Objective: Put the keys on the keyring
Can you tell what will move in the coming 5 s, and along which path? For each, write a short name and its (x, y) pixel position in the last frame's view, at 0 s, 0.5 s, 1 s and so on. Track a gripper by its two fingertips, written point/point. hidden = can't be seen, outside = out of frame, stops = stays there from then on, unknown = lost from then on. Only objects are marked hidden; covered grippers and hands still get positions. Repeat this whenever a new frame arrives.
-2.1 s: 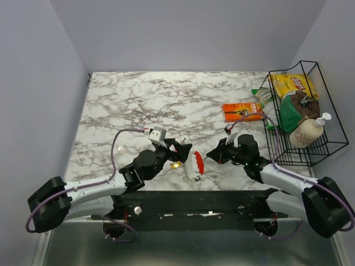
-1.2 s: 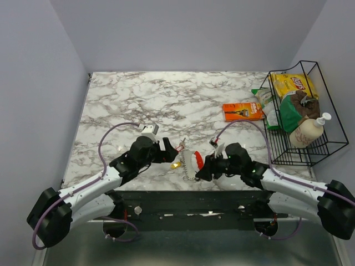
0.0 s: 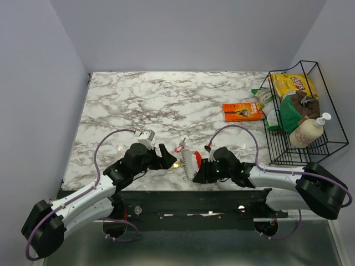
metal keyring holder with red handle: (192, 165) (192, 165) (191, 164) (190, 162) (191, 162) (192, 163) (192, 163) (192, 160) (192, 158) stops
key with yellow tag: (176, 165) (176, 165) (176, 165) (176, 165) (176, 168) (176, 171) (176, 173) (177, 173) (178, 172) (179, 170) (181, 169)
robot's left gripper: (162, 158)/(176, 158) (161, 158)/(175, 158) (161, 158)/(175, 159) (167, 157)/(179, 162) (181, 159)/(186, 166) (191, 158)/(194, 164) (194, 163)/(195, 166) (194, 166)/(195, 167) (195, 167)/(195, 167) (188, 153)/(193, 164) (181, 151)/(189, 161)
robot's right gripper: (193, 180)/(197, 179) (192, 179)/(196, 179) (192, 178)/(192, 178) (192, 172)/(192, 172) (193, 170)/(193, 170) (195, 167)/(195, 167) (198, 163)/(198, 163) (197, 160)/(197, 160) (196, 155)/(196, 155) stops

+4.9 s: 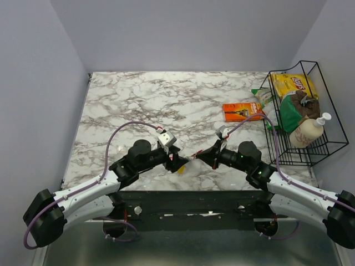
metal keyring holder with red handle: (192, 157) (192, 158) (195, 157) (192, 156) (190, 160) (189, 161) (189, 162) (189, 165) stops
key with red tag: hidden hidden (189, 165) (185, 161) (185, 163) (186, 166) (186, 166) (185, 167) (185, 170) (185, 174) (185, 175)
key with yellow tag: (181, 168) (181, 171) (188, 173) (187, 174) (188, 176) (187, 177) (187, 177) (188, 178) (189, 179) stops
robot's left gripper: (181, 149)/(188, 159) (187, 154)/(192, 160) (194, 159)/(194, 159) (190, 154)/(196, 163) (181, 140)/(187, 148) (185, 150)/(187, 157) (188, 153)/(189, 160) (190, 153)/(191, 158) (192, 155)/(192, 159) stops
robot's right gripper: (196, 154)/(196, 154) (196, 155)/(196, 155) (197, 150)/(197, 150) (197, 150)/(197, 150) (193, 156)/(193, 156) (192, 159)/(192, 159) (192, 159)/(192, 159) (192, 158)/(192, 158) (193, 158)/(193, 158) (194, 157)/(194, 157) (199, 159)/(205, 146)

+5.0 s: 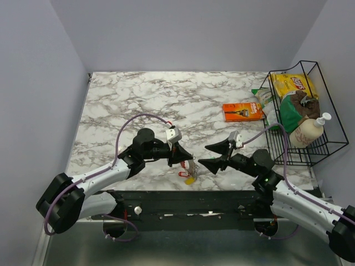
key with red tag: (185, 175) (184, 175) (184, 175) (184, 176) (181, 181) (185, 180) (188, 182) (192, 182) (192, 183) (192, 184) (190, 193)
key with yellow tag: (190, 180) (191, 181) (191, 181) (191, 181) (195, 182) (197, 180) hidden hidden hidden hidden hidden
robot's left gripper: (192, 157)/(192, 157) (192, 158)/(192, 158) (193, 159)/(193, 159) (193, 161)/(193, 161) (192, 158)/(192, 159) (181, 148)/(185, 155) (187, 155)/(188, 163) (189, 155)/(190, 161) (194, 157)/(194, 161) stops
robot's right gripper: (199, 159)/(205, 146) (194, 164)/(196, 158) (194, 165)/(196, 158) (194, 160)/(194, 159) (194, 160)/(194, 160) (195, 159)/(195, 159) stops

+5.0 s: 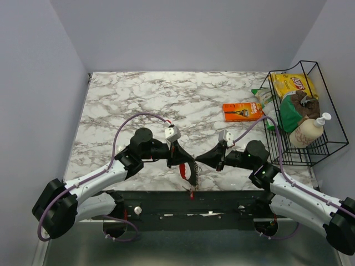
metal keyring holder with red handle: (189, 172) (186, 169) (183, 166) (182, 166) (183, 164) (184, 163) stops
key with red tag: (190, 193) (194, 192) (193, 189) (194, 188) (194, 184) (194, 182) (194, 181) stops
key with yellow tag: hidden hidden (195, 173) (196, 174) (197, 169) (198, 167) stops
robot's left gripper: (193, 159)/(193, 159) (190, 158)/(190, 158) (188, 154)/(188, 154) (184, 154)/(184, 154) (184, 151)/(184, 151) (185, 152)/(185, 152) (186, 153)/(186, 153) stops
robot's right gripper: (196, 158)/(196, 158) (199, 156)/(203, 146) (197, 157)/(200, 150) (195, 163)/(195, 158) (193, 162)/(192, 158) (191, 159)/(191, 156) (189, 156)/(189, 155) (189, 155)/(189, 154) (189, 155)/(189, 153) (191, 152)/(191, 149) (192, 152)/(192, 149)

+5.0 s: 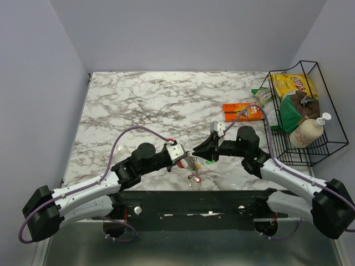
key with red tag: (194, 179) (194, 179) (194, 179) (194, 179) (194, 181) (194, 185) (193, 186) (192, 183) (190, 182) (190, 178) (190, 178)
robot's left gripper: (187, 154)/(187, 154) (188, 154)/(188, 154) (188, 154)/(188, 154) (188, 154)/(188, 154) (189, 154)/(189, 154) (178, 141)/(188, 153) (176, 140)/(181, 147) (184, 148)/(186, 153) (185, 148)/(186, 150) (181, 138)/(182, 144) (184, 142)/(184, 147)
robot's right gripper: (192, 153)/(193, 150) (192, 155)/(193, 152) (191, 157)/(191, 153) (190, 156)/(190, 152) (190, 153)/(190, 153) (190, 154)/(190, 154) (190, 152)/(190, 152) (190, 150)/(190, 150) (190, 147)/(190, 147) stops

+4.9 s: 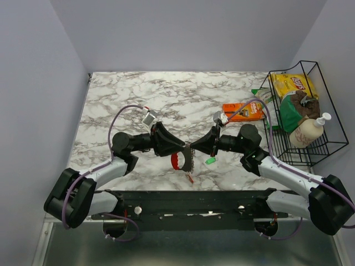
key with red tag: (190, 178) (190, 177) (190, 177) (190, 177) (190, 176) (191, 177) hidden hidden (184, 171) (183, 176) (183, 178)
robot's right gripper: (190, 145)/(190, 145) (190, 144)/(190, 144) (190, 144)/(190, 144) (190, 144)/(190, 144) (190, 145)/(190, 145) (191, 145)/(191, 145) (191, 145)/(191, 145) (191, 144)/(191, 144) (193, 149)/(196, 141) (203, 141)/(212, 138) (219, 149)/(225, 149)

